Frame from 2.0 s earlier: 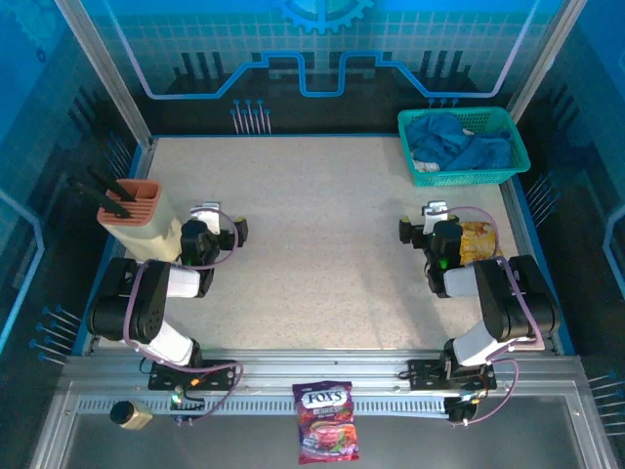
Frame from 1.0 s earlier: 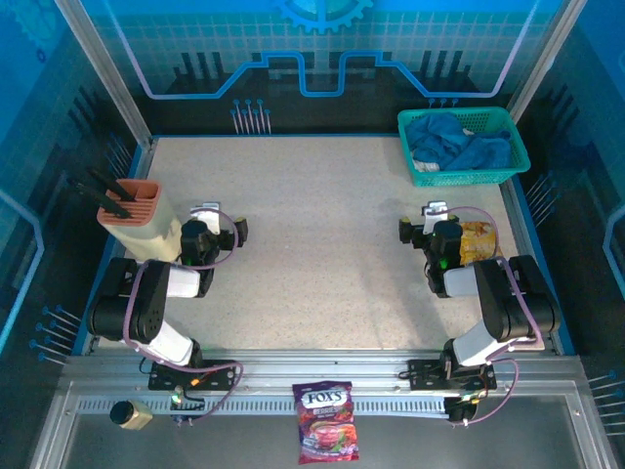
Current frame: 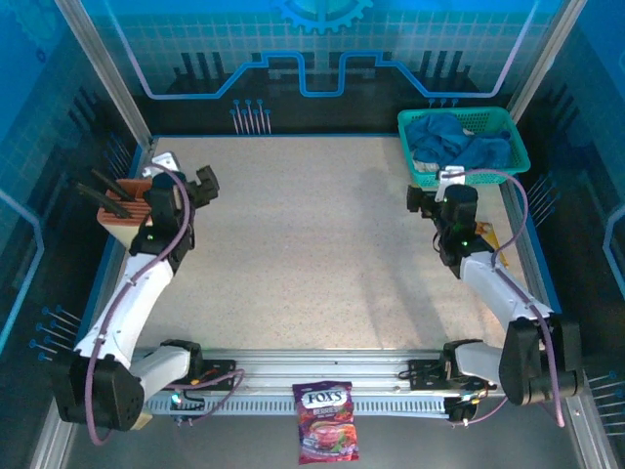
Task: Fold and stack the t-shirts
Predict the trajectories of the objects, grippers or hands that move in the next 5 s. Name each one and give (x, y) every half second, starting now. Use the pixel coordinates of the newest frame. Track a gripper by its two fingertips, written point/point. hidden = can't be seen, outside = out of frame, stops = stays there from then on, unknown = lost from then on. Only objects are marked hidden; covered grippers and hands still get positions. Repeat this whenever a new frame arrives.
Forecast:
teal blue t-shirt: (456, 144) (456, 144) (456, 144) (456, 144) (456, 144) (451, 138) (445, 131) (426, 132) (348, 203) (333, 241) (334, 241)
robot's left gripper: (165, 186)/(202, 171) (136, 196)/(167, 175) (139, 183)/(162, 165) (169, 170)/(195, 156) (196, 164)/(228, 155) (213, 164)/(245, 161) (219, 175)/(251, 175) (232, 194)/(263, 194) (232, 219)/(263, 220) (232, 233)/(265, 236) (266, 253)/(299, 253)
robot's right gripper: (418, 187)/(455, 188) (414, 209)/(451, 208) (403, 212)/(436, 210) (434, 128)/(464, 133) (425, 145)/(451, 148) (442, 144)/(443, 144) (464, 102)/(464, 102) (434, 83)/(435, 83) (344, 169)/(344, 168) (361, 240)/(366, 239) (397, 230)/(426, 235)

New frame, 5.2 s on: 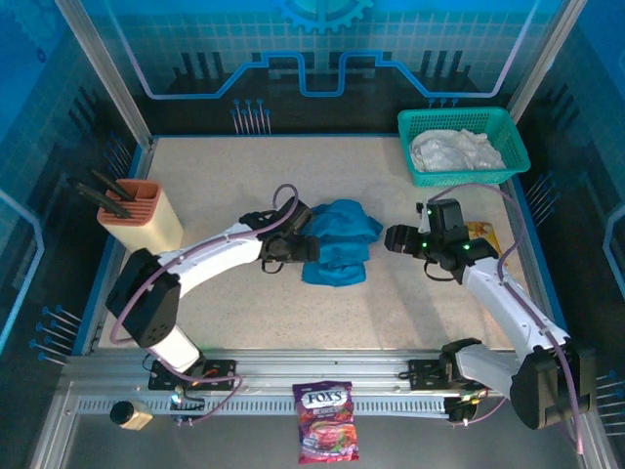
teal blue t-shirt: (335, 241) (336, 241) (332, 236) (312, 243) (300, 241) (298, 241) (299, 242) (300, 259) (303, 267) (301, 268) (297, 269)
robot's left gripper: (280, 253)/(311, 253) (319, 243)/(332, 242) (317, 206)/(318, 206) (282, 202)/(283, 202) (249, 198)/(250, 198) (219, 198)/(221, 198) (236, 212)/(237, 213) (237, 216)/(238, 216) (230, 224)/(231, 224) (231, 227)/(232, 227) (229, 238)/(230, 238)
robot's right gripper: (390, 237)/(415, 242) (373, 253)/(391, 258) (367, 242)/(386, 247) (329, 244)/(350, 243) (332, 260)/(337, 259) (375, 227)/(376, 227) (381, 243)/(382, 243) (350, 299)/(355, 297) (350, 273)/(374, 266) (358, 278)/(373, 275) (361, 303)/(385, 297)

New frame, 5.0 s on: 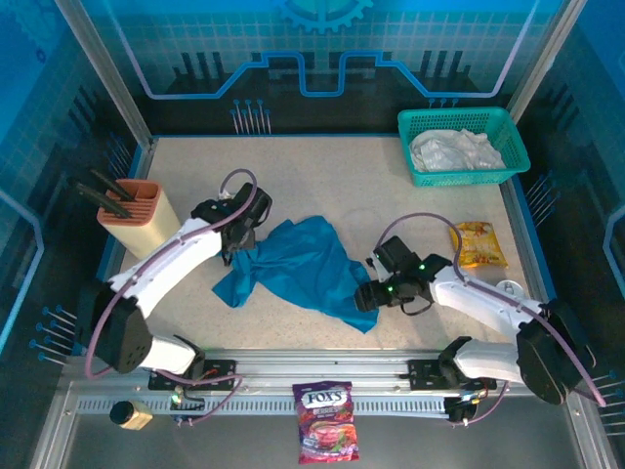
teal blue t-shirt: (297, 269) (296, 268) (293, 267) (290, 264) (292, 261) (296, 253) (288, 231) (283, 217) (280, 210) stops
robot's left gripper: (229, 238)/(230, 238) (208, 235)/(240, 234) (197, 272)/(235, 268) (220, 302)/(251, 295) (247, 296)/(248, 296) (257, 258)/(258, 258) (234, 204)/(234, 203) (223, 166)/(224, 165) (208, 175)/(235, 158) (211, 205)/(240, 190) (225, 221)/(254, 207)
robot's right gripper: (361, 302)/(385, 296) (360, 321)/(384, 318) (364, 324)/(368, 324) (361, 308)/(361, 308) (363, 297)/(364, 297) (366, 240)/(366, 240) (361, 189)/(362, 190) (354, 165)/(354, 166) (345, 163)/(357, 175) (338, 198)/(351, 205) (345, 208)/(356, 216)

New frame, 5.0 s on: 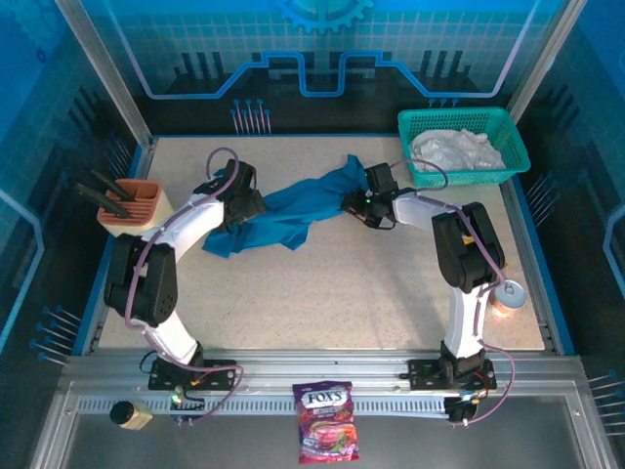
teal blue t-shirt: (280, 210) (280, 210) (280, 213) (292, 221) (294, 218) (288, 212) (283, 208) (283, 208) (283, 208) (296, 208) (317, 215)
robot's left gripper: (225, 221)/(255, 207) (223, 221)/(252, 210) (235, 221)/(238, 220) (232, 225)/(233, 224) (233, 217)/(233, 217) (218, 174)/(236, 170) (204, 201)/(236, 192) (207, 222)/(239, 211) (211, 225)/(242, 214) (214, 230)/(244, 219) (219, 235)/(248, 226)
robot's right gripper: (345, 208)/(356, 216) (344, 209)/(347, 211) (361, 207)/(362, 207) (389, 188)/(390, 188) (375, 161)/(384, 157) (371, 209)/(396, 208) (332, 242)/(349, 248) (325, 237)/(335, 241) (323, 224)/(324, 225) (361, 203)/(361, 203) (399, 212)/(400, 212)

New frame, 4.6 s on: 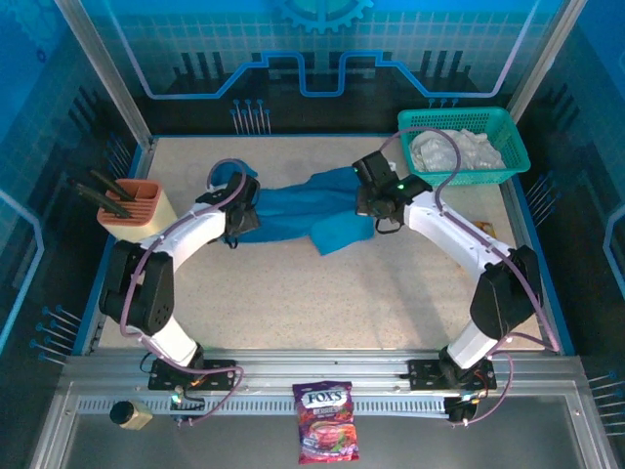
teal blue t-shirt: (300, 208) (321, 217) (326, 219) (333, 224) (328, 230) (323, 237) stops
robot's left gripper: (215, 231)/(245, 221) (219, 235)/(249, 226) (234, 234)/(262, 227) (235, 225)/(236, 225) (213, 252)/(215, 252) (186, 269)/(213, 261) (236, 282)/(254, 280) (249, 284)/(262, 282) (249, 281)/(259, 279) (250, 281)/(258, 280) (245, 278)/(246, 278)
robot's right gripper: (372, 203)/(373, 203) (400, 213)/(401, 213) (413, 223)/(414, 223) (423, 231)/(424, 231) (426, 232)/(427, 232) (413, 258)/(425, 259) (410, 254)/(424, 255) (411, 254)/(422, 255) (410, 255)/(419, 255) stops

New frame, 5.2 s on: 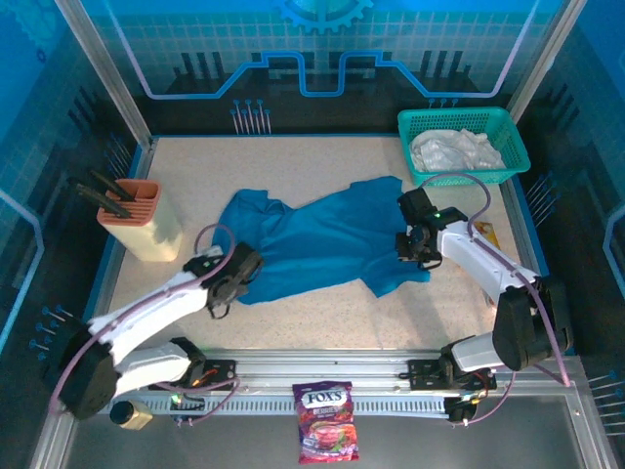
teal blue t-shirt: (320, 240) (318, 242) (318, 242) (321, 250) stops
robot's left gripper: (221, 288)/(224, 287) (191, 300)/(218, 285) (230, 272)/(254, 265) (232, 275)/(253, 268) (250, 214)/(277, 209) (271, 220)/(292, 219) (278, 210)/(296, 208) (287, 197)/(287, 197) (283, 194)/(286, 194) (280, 207)/(291, 205) (287, 215)/(299, 213)
robot's right gripper: (406, 255)/(413, 255) (402, 263)/(418, 264) (410, 263)/(419, 265) (420, 277)/(421, 277) (413, 269)/(431, 274) (407, 241)/(422, 245) (406, 244)/(420, 248) (402, 242)/(423, 246) (404, 221)/(423, 226) (403, 222)/(422, 227) (403, 226)/(422, 231)

